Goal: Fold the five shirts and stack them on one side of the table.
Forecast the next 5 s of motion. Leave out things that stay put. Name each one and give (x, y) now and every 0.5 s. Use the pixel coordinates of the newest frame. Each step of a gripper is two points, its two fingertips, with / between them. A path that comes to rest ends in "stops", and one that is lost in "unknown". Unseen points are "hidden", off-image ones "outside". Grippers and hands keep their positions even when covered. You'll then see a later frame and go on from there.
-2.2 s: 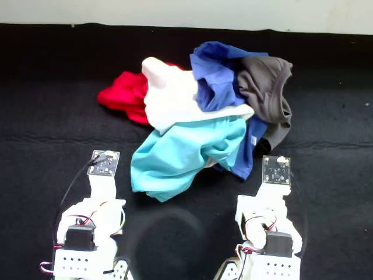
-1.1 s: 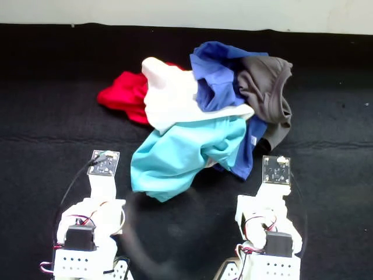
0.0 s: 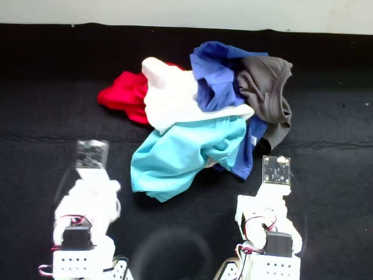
red shirt: (135, 95) (135, 95) (135, 95) (135, 95) (135, 95) (131, 96) (127, 96) (121, 96) (115, 97) stops
white shirt: (182, 104) (182, 104) (182, 104) (182, 104) (183, 104) (136, 119) (76, 138) (47, 157) (38, 176) (34, 184) (32, 184)
royal blue shirt: (228, 99) (228, 99) (228, 99) (228, 99) (228, 99) (181, 103) (122, 107) (91, 117) (80, 129) (76, 134) (76, 134)
turquoise shirt: (184, 155) (184, 155) (184, 155) (184, 155) (184, 155) (173, 159) (159, 164) (155, 165) (157, 164) stops
dark gray shirt: (265, 99) (265, 99) (265, 99) (265, 99) (265, 99) (261, 100) (256, 102) stops
left gripper: (99, 182)/(108, 183) (75, 172)/(107, 166) (51, 162)/(105, 149) (96, 108)/(148, 111) (146, 97)/(193, 108) (99, 100)/(128, 106) (28, 106)/(37, 105) outside outside outside (86, 150)/(126, 155)

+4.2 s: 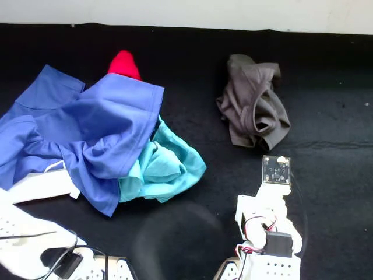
red shirt: (113, 97) (113, 97) (113, 97) (113, 97) (110, 101) (109, 104) (110, 105) (73, 109) (34, 130) (4, 151) (5, 152)
royal blue shirt: (76, 134) (76, 134) (76, 134) (78, 135) (32, 124) (25, 117) (24, 118) (24, 118) (26, 116) stops
turquoise shirt: (158, 163) (158, 163) (158, 163) (160, 164) (70, 175) (42, 183) (35, 190) stops
left gripper: outside outside (86, 150)/(126, 155) (124, 164)/(137, 167) outside (0, 157)/(17, 146) (84, 117)/(119, 120) (47, 115)/(59, 115) outside outside outside
right gripper: (269, 198)/(263, 198) (271, 196)/(265, 195) (273, 193)/(268, 192) (275, 193)/(269, 193) (302, 189)/(296, 188) (299, 144)/(293, 143) (292, 138)/(286, 137) (291, 136)/(285, 135) (279, 122)/(269, 122) (263, 107)/(250, 108) (255, 96)/(243, 97)

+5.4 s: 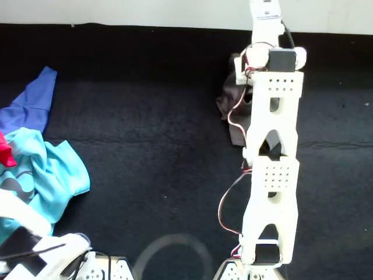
dark gray shirt: (253, 102) (230, 100) (215, 102) (213, 105) (210, 108) (211, 108) (201, 107) (181, 113) (161, 120) (146, 125) (150, 124)
left gripper: outside (18, 162)/(55, 153) (51, 158)/(89, 159) (86, 157)/(119, 163) (121, 156)/(149, 167) (153, 152)/(161, 156) (121, 128)/(126, 130) (96, 127)/(102, 128) (72, 125)/(78, 126) (53, 122)/(58, 122) (50, 113)/(55, 113)
right gripper: (258, 71)/(252, 71) (228, 39)/(222, 40) (229, 37)/(224, 39) (256, 55)/(251, 56) (283, 73)/(277, 72) (325, 62)/(319, 60) (307, 113)/(300, 111) (272, 120)/(261, 122) (237, 127)/(223, 133) (215, 129)/(200, 137) (246, 107)/(235, 111)

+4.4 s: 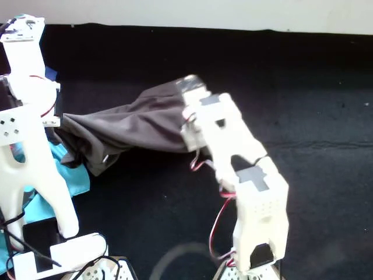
dark gray shirt: (145, 125) (149, 124) (154, 124) (171, 142) (182, 153) (187, 152) stops
left gripper: (53, 124)/(58, 124) (51, 115)/(56, 115) (48, 105)/(54, 105) (70, 122)/(92, 124) (92, 141)/(121, 147) (113, 166)/(139, 175) (124, 169)/(130, 171) (121, 166)/(146, 176) (105, 178)/(130, 186) (119, 171)/(130, 175) (120, 162)/(134, 170)
right gripper: (209, 133)/(193, 142) (240, 111)/(228, 116) (270, 90)/(263, 90) (277, 103)/(271, 103) (283, 108)/(277, 108) (287, 103)/(281, 102) stops

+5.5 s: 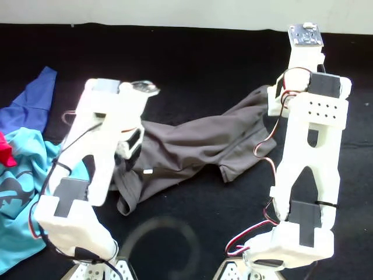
dark gray shirt: (189, 150) (188, 150) (186, 147) (181, 143) (169, 136) (166, 136) (163, 135) (175, 150) (178, 157) (178, 157) (186, 159)
left gripper: (117, 164)/(128, 171) (107, 177)/(126, 183) (109, 157)/(120, 161) (109, 141)/(115, 143) (105, 135)/(110, 137) (95, 132)/(101, 134) (86, 128)/(91, 130) (89, 136)/(94, 138) (93, 143)/(99, 145) (93, 143)/(99, 145) (104, 145)/(109, 147)
right gripper: (288, 101)/(283, 100) (273, 101)/(267, 101) (270, 111)/(259, 112) (260, 124)/(245, 127) (224, 152)/(200, 160) (233, 143)/(219, 149) (242, 135)/(237, 137) (248, 170)/(242, 174) (263, 179)/(245, 190) (261, 176)/(246, 184) (275, 183)/(264, 188)

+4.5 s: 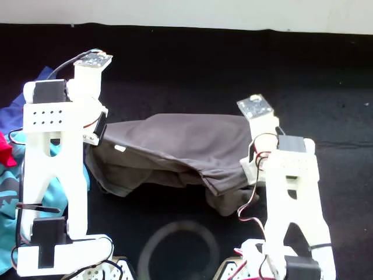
dark gray shirt: (178, 157) (186, 159) (193, 161) (206, 164) (224, 170) (223, 171) (223, 171) (223, 171) (215, 163) (215, 145) (226, 133)
left gripper: (93, 143)/(99, 145) (104, 145)/(109, 147) (115, 147)/(120, 149) (134, 153)/(139, 156) (167, 166)/(171, 170) (169, 169)/(173, 173) (169, 170)/(174, 173) (169, 170)/(173, 174) (143, 140)/(148, 143) (110, 125)/(116, 128) (89, 120)/(95, 123)
right gripper: (261, 176)/(246, 184) (275, 183)/(264, 188) (290, 191)/(282, 191) (308, 201)/(302, 200) (332, 217)/(326, 215) (329, 216)/(322, 214) (316, 213)/(305, 211) (311, 209)/(304, 207) (319, 174)/(314, 172) (339, 117)/(333, 115) (366, 72)/(360, 70)

